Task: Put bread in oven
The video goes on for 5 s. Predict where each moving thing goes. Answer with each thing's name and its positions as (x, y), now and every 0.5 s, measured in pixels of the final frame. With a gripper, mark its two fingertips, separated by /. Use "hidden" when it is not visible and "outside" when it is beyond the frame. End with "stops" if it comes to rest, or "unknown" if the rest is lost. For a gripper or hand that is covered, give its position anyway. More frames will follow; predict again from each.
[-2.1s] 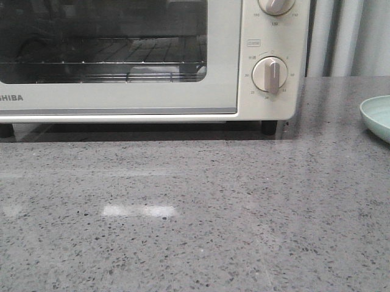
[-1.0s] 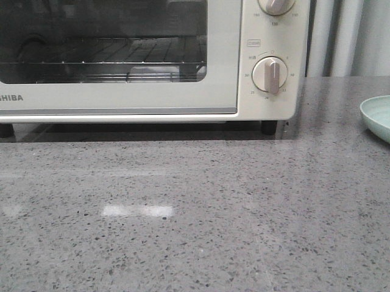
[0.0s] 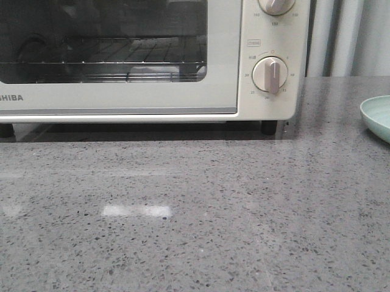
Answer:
toaster oven door: (119, 57) (119, 57) (119, 57) (120, 57) (122, 56) (124, 162) stops

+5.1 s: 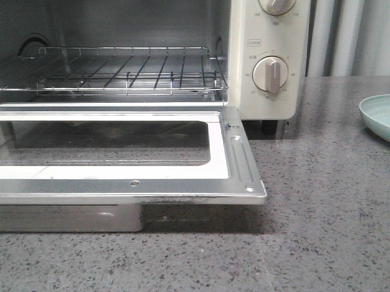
golden croissant bread: hidden hidden (375, 4) (350, 5) (308, 7) (266, 9) (173, 20) (121, 34) (107, 44) (107, 48) (110, 50)
black robot gripper: outside outside outside outside outside outside (175, 2)/(150, 1) (143, 23)/(123, 16) (125, 35)/(108, 26) outside outside

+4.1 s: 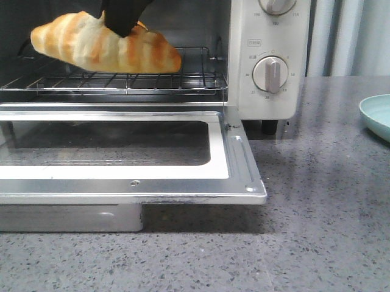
golden croissant bread: (105, 46) (108, 48) (110, 51) (113, 53) stops

